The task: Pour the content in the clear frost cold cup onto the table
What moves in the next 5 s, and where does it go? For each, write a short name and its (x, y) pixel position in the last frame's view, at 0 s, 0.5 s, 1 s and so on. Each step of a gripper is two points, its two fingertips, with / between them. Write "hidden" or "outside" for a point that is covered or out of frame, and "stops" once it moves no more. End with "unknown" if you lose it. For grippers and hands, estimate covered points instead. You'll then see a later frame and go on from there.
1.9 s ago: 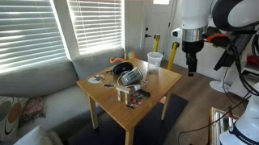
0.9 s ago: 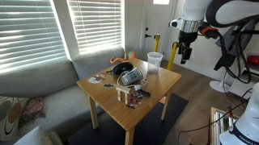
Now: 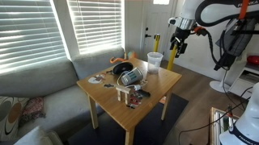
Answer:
clear frosted plastic cup: (154, 63) (154, 63) (154, 63) (154, 63) (154, 63) (155, 61) (157, 60) (157, 58) (157, 59) (157, 59) (154, 57)
small brown block: (153, 70) (153, 70) (153, 70) (153, 70) (153, 70) (154, 69) (155, 68) (155, 67) (155, 68) (153, 68) (149, 65)
gripper: (171, 50)/(176, 57) (171, 50)/(176, 57) (165, 52)/(170, 59) (157, 54)/(162, 60) (156, 59)/(159, 62) (157, 63)/(158, 63) (160, 60)/(160, 60) (165, 53)/(165, 53) (164, 54)/(164, 54) (164, 54)/(164, 54) (161, 53)/(162, 52)

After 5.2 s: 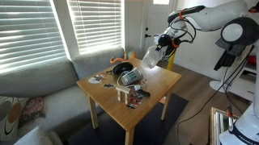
clear frosted plastic cup: (153, 57) (144, 55) (142, 55) (145, 51) (147, 48) (147, 46) (151, 47) (160, 48) (166, 50) (161, 51) (157, 50)
small brown block: (148, 64) (140, 60) (139, 60) (143, 56) (145, 60) (146, 66) stops
gripper: (158, 52)/(158, 51) (149, 49)/(149, 49) (147, 50)/(147, 49) (151, 46)/(151, 46) (151, 40)/(152, 40) (152, 41)/(152, 40) (155, 43)/(155, 42) (164, 40)/(165, 39) (170, 42)/(171, 42) (166, 45)/(166, 45) (162, 44)/(162, 44)

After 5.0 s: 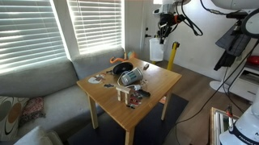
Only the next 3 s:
clear frosted plastic cup: (157, 50) (154, 48) (153, 50) (150, 54) (145, 58) (143, 61) (143, 62)
gripper: (162, 44)/(162, 44) (159, 44)/(159, 44) (157, 46)/(158, 46) (154, 51)/(154, 51) (148, 56)/(148, 56) (146, 59)/(146, 59) (146, 56)/(149, 58)

